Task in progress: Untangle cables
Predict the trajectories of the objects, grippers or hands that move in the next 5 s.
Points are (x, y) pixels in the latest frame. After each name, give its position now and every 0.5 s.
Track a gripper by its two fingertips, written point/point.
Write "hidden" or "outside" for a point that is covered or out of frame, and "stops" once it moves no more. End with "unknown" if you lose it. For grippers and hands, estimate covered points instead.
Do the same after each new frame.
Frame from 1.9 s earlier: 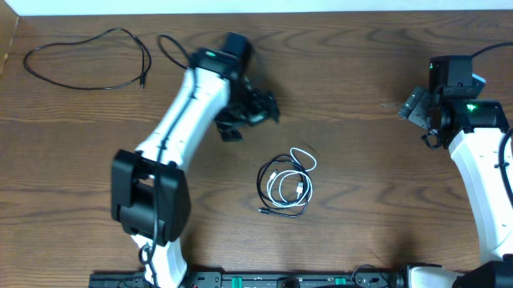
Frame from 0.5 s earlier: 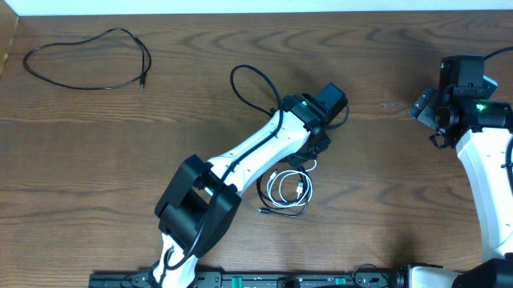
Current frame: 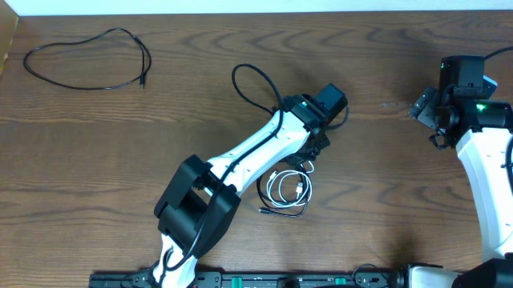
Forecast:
white cable: (290, 182) (287, 144) (298, 128) (266, 119) (234, 110) (196, 72) (83, 62) (57, 89) (46, 127) (52, 146) (61, 150)
coiled black cable: (282, 186) (281, 157) (277, 132) (261, 163) (245, 195) (233, 218) stops
robot's left gripper: (303, 153)/(304, 153) (311, 100)/(312, 100) (299, 59)/(300, 59) (244, 28)/(246, 28) outside outside outside outside outside outside (14, 115)/(21, 105)

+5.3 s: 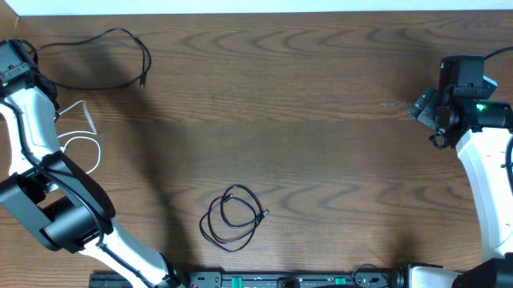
white cable: (66, 149) (67, 153) (67, 156) (67, 157) (67, 158) (66, 154) (59, 150) (51, 150) (50, 150) (50, 150) (45, 149)
robot's left gripper: (18, 123)/(28, 110) (54, 127)/(79, 102) (75, 130)/(77, 128) (66, 150)/(75, 136) (72, 158)/(80, 139) (70, 154)/(79, 137) (56, 143)/(68, 127) (21, 157)/(35, 141) (3, 146)/(23, 128) (36, 161)/(54, 143) (42, 161)/(49, 153)

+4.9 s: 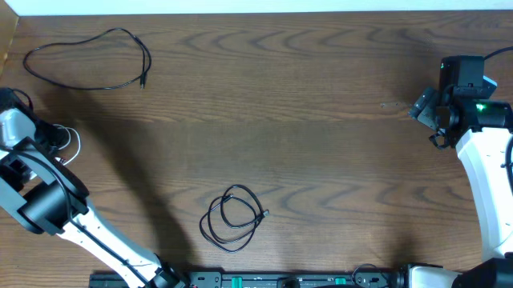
white cable: (50, 150) (26, 148) (26, 143) stops
coiled black cable: (233, 218) (233, 218) (233, 218) (233, 218) (233, 218) (233, 218) (233, 218) (233, 218) (233, 216) (229, 205) (225, 195)
robot's left gripper: (44, 161)/(54, 150) (23, 156)/(24, 154) (10, 149)/(24, 127) outside (106, 110)/(119, 77) (154, 151)/(186, 130) (171, 174)/(209, 157) (196, 209)/(230, 199) (197, 217)/(231, 210) (201, 215)/(224, 209) (202, 199)/(204, 198)

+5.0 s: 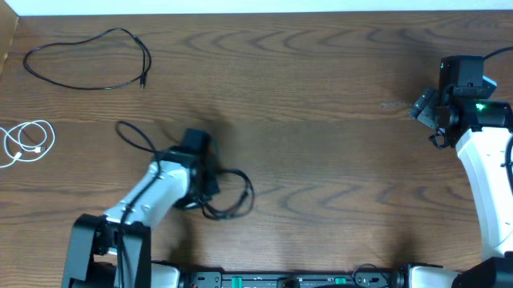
coiled black cable: (225, 195) (175, 173) (125, 151) (86, 133) (91, 135) stops
robot's left gripper: (202, 199)/(204, 198) (130, 145)/(131, 144) (75, 148)/(76, 146) (68, 136)/(68, 135) (64, 153)/(70, 136) (67, 137)/(78, 113) (165, 132)/(189, 112) (136, 142)/(173, 123) (124, 146)/(162, 125) (128, 146)/(166, 125) (134, 147)/(170, 127)
robot's right gripper: (427, 108)/(468, 132) (427, 108)/(468, 132) (427, 108)/(468, 131) (427, 108)/(468, 132) (427, 108)/(468, 132) (427, 108)/(468, 132) (427, 108)/(467, 131) (413, 95)/(451, 119) (379, 108)/(416, 124) (380, 157)/(428, 162) (387, 172)/(436, 177)

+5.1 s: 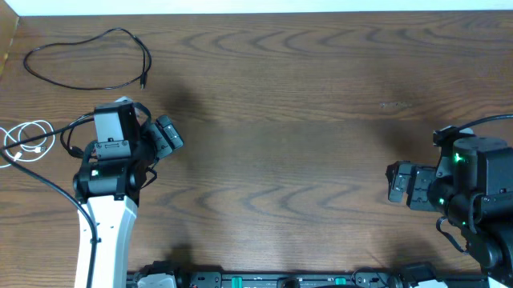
robot's right gripper: (389, 170)/(439, 175) (392, 164)/(443, 165) (388, 168)/(438, 160) (384, 160)/(433, 153) (388, 158)/(433, 156) stops

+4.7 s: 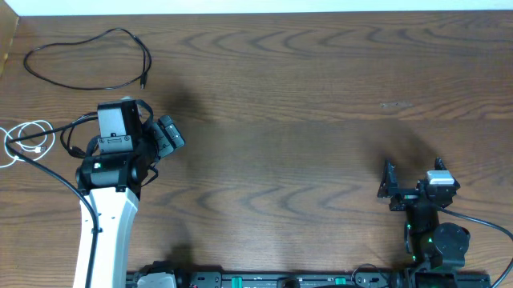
robot's left gripper: (137, 149)/(173, 129) (137, 158)/(173, 138) (133, 187)/(170, 169) (136, 188)/(176, 176) (141, 177)/(180, 168) (149, 171)/(187, 165) (147, 166)/(187, 162) (147, 162)/(187, 158) (148, 164)/(189, 162) (141, 165)/(184, 161) (141, 165)/(183, 161)

